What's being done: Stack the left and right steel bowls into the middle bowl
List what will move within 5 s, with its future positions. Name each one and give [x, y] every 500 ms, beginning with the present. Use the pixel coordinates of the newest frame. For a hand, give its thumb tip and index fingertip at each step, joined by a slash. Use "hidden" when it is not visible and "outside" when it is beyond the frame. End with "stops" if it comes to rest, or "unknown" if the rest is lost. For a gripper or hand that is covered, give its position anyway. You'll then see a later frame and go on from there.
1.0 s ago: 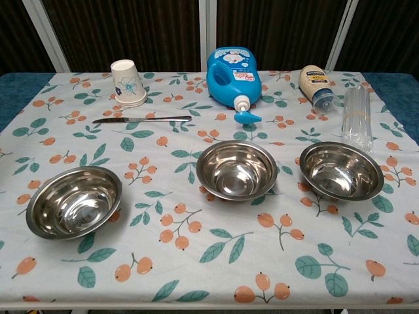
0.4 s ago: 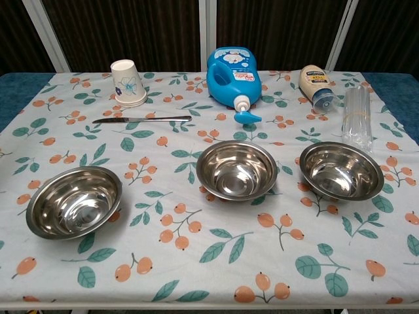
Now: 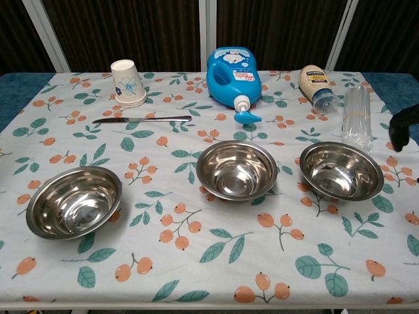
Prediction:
steel bowl: [341, 171] [341, 171] [341, 171] [341, 170] [329, 156] [281, 141] [238, 167] [236, 171] stops
left robot hand: outside outside outside outside outside outside outside outside outside [0, 242]/[27, 207] [9, 260]/[60, 227]
right robot hand: [418, 181]/[398, 150] [384, 209]/[367, 184] [353, 209]/[338, 188] [343, 206]/[339, 192] [331, 191]/[335, 183] [291, 177]/[286, 164] [264, 194]/[236, 171] [291, 171]/[235, 118] [350, 84]/[325, 26] outside outside

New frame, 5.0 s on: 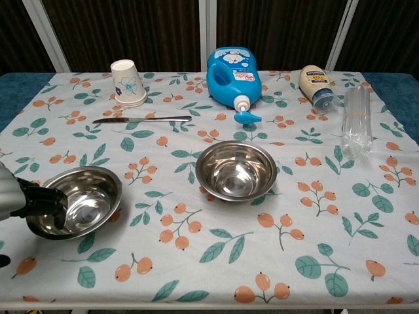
steel bowl: [75, 203] [70, 204] [70, 204] [92, 208] [100, 194] [155, 160] [231, 150] [237, 166] [236, 170] stops
left robot hand: [9, 260]/[60, 227] [41, 254]/[75, 231] [62, 247]/[77, 231] [67, 245]/[73, 236] [72, 232]/[80, 222] [126, 198]/[133, 189] [204, 181]/[210, 169] [195, 170]/[211, 142] [158, 137]/[175, 111] outside outside

